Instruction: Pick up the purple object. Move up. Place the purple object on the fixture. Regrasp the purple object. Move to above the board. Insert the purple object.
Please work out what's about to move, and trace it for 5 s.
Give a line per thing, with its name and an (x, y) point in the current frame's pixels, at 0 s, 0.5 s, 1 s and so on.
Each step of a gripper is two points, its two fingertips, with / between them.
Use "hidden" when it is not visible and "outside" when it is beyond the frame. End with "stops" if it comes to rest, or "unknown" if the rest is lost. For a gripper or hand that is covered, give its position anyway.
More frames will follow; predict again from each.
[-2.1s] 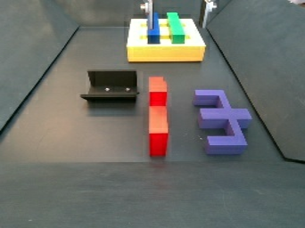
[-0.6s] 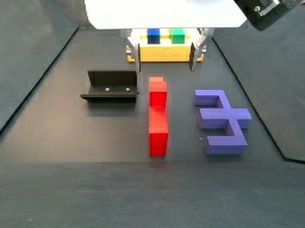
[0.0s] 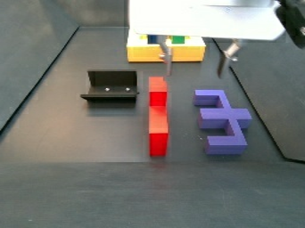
gripper: (169, 72)/(217, 74) (200, 86)/(248, 93) (214, 90)/(261, 104) (217, 86)/(256, 106) (226, 87)/(257, 111) (235, 90)/(257, 116) (236, 97)/(253, 124) (237, 97)/(252, 125) (237, 98)/(251, 125) stops

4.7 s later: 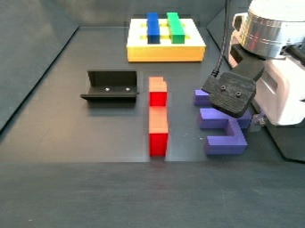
purple three-pronged block: (223, 120) (223, 120) (223, 120) (223, 120) (222, 119) (221, 118) (220, 117) (220, 117) (221, 111) (223, 100) (216, 77)
gripper: (237, 100)/(252, 127) (235, 100)/(251, 127) (236, 100)/(251, 127) (235, 100)/(251, 127) (227, 100)/(242, 126) (230, 112)/(236, 124) (232, 111)/(239, 123) (232, 111)/(238, 123) (230, 111)/(237, 123) (238, 93)/(246, 105) (227, 74)/(234, 86)

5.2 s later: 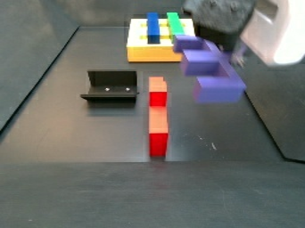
purple three-pronged block: (210, 66) (184, 37) (169, 22) (152, 16) (142, 15) (130, 10) (121, 10) (115, 12) (111, 14) (106, 31) (102, 52)
gripper: (220, 60)/(228, 72) (196, 34)/(204, 44) (180, 17)/(189, 26) (166, 10)/(175, 18) (154, 6)/(163, 14) outside/(151, 6) outside/(140, 4) outside/(131, 1) outside/(123, 1) (97, 14)/(114, 17) (92, 42)/(108, 43)

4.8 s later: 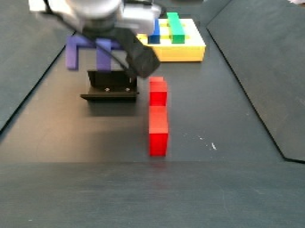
purple three-pronged block: (103, 49) (101, 56) (98, 61) (97, 63) (98, 67) (102, 73) (106, 75) (107, 76) stops
gripper: (94, 34)/(111, 35) (89, 47)/(105, 46) (88, 43)/(104, 43) (87, 44)/(103, 45) (90, 51)/(105, 51) (95, 56)/(111, 58) (100, 57)/(115, 59) (86, 55)/(121, 58) (74, 41)/(111, 39) (63, 35)/(100, 30) (61, 33)/(98, 30)

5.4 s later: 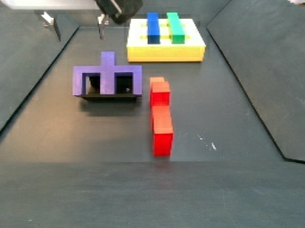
purple three-pronged block: (108, 77) (108, 77) (108, 77) (108, 77) (108, 77) (108, 77) (106, 77) (104, 77) (104, 77) (104, 77) (99, 47)
gripper: (58, 36)/(99, 35) (54, 29)/(97, 29) (64, 41)/(102, 40) (77, 49)/(111, 47) (88, 56)/(122, 54) (91, 62)/(124, 61) (88, 60)/(122, 59) (97, 60)/(112, 59) (96, 60)/(112, 59) (97, 60)/(112, 59) (96, 51)/(112, 51)

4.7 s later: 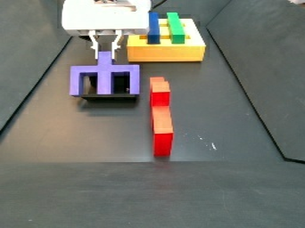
purple three-pronged block: (105, 77) (95, 28) (88, 1) hidden hidden hidden hidden (162, 1) (163, 2) (165, 3) (165, 7)
gripper: (97, 60)/(113, 59) (90, 23)/(108, 23) outside outside outside outside outside outside outside outside outside

